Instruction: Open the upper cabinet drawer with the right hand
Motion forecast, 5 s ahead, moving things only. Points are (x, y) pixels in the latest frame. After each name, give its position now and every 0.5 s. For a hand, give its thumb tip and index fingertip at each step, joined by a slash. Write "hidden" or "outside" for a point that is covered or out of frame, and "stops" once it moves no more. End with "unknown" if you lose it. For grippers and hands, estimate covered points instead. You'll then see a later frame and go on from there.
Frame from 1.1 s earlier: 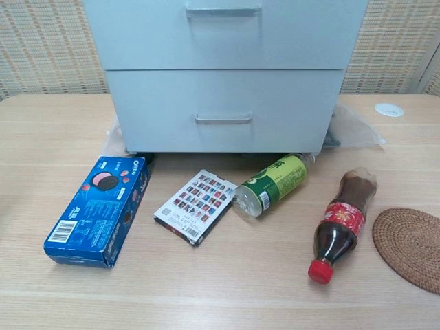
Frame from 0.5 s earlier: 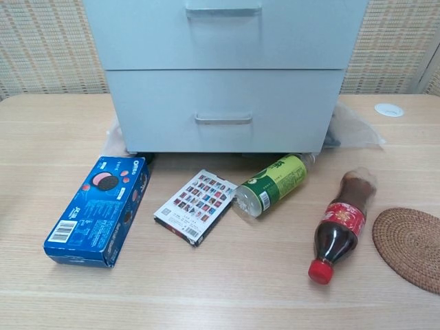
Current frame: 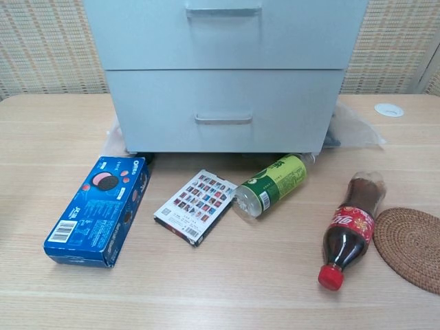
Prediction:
light blue drawer with handle: (225, 29) (225, 29) (225, 29) (225, 29) (225, 30) (224, 34) (224, 38) (223, 41) (223, 44) (223, 48) (223, 51)
cola bottle with red cap: (353, 225) (343, 221) (348, 223) (351, 224) (343, 221) (350, 224) stops
right robot hand: outside (362, 61)/(324, 36) (309, 31)/(273, 5) (286, 27)/(253, 3) (276, 38)/(247, 11) (278, 47)/(248, 16) (280, 53)/(249, 21) (278, 58)/(245, 25) (275, 62)/(239, 30) (278, 67)/(238, 34) (285, 61)/(233, 25)

